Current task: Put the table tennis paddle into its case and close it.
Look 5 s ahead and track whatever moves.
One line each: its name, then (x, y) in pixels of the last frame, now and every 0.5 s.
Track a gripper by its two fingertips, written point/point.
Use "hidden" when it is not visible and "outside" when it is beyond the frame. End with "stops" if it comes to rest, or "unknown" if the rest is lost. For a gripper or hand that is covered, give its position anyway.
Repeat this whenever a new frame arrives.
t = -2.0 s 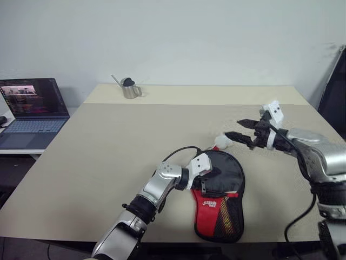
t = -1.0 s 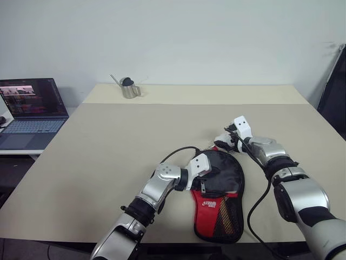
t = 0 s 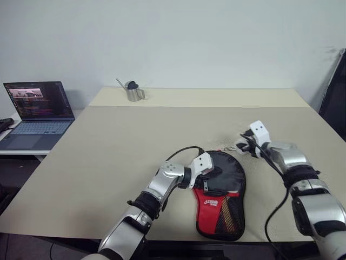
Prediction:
red and black paddle case: (221, 195) (222, 195) (224, 198) (224, 207) (223, 207) (220, 207) (220, 206) (216, 201) (207, 192) stops
white plush zipper charm: (245, 146) (268, 176) (280, 216) (281, 246) (271, 237) (268, 234) (266, 231) (262, 228) (256, 224) (253, 224) (255, 226)
left gripper: (223, 170)/(229, 193) (225, 171)/(231, 194) (228, 172)/(234, 195) (233, 173)/(240, 198) (230, 171)/(236, 196) (215, 163)/(220, 188) (195, 158)/(198, 183) (192, 160)/(197, 186) (192, 161)/(197, 187) (195, 162)/(200, 188) (201, 162)/(205, 187)
right gripper: (241, 141)/(236, 145) (267, 169)/(261, 177) (277, 205)/(271, 216) (279, 233)/(272, 249) (267, 217)/(259, 234) (260, 193)/(249, 206) (256, 173)/(242, 183) (241, 162)/(234, 168) (220, 148)/(216, 151) (214, 145)/(210, 150) (223, 149)/(216, 155)

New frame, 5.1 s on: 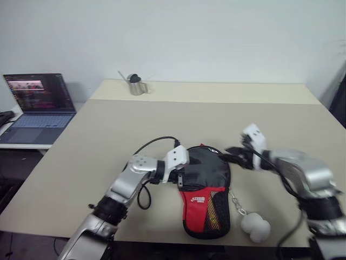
white plush zipper charm: (256, 227) (251, 224) (250, 224) (250, 223) (255, 214) (259, 212) (257, 237) (253, 258) hidden (235, 253) (209, 257)
left gripper: (202, 162)/(206, 187) (217, 169)/(222, 192) (215, 170)/(218, 193) (215, 170)/(218, 193) (216, 170)/(220, 194) (219, 171)/(222, 194) (223, 172)/(226, 196) (225, 173)/(227, 197) (227, 174)/(229, 198) (227, 173)/(230, 197) (216, 167)/(219, 191)
right gripper: (225, 149)/(217, 156) (247, 177)/(237, 196) (244, 207)/(236, 231) (245, 210)/(240, 232) (252, 204)/(246, 219) (258, 203)/(252, 215) (256, 227)/(250, 241) (252, 255)/(249, 259) (244, 255)/(241, 259) (233, 225)/(230, 249) (236, 176)/(232, 195)

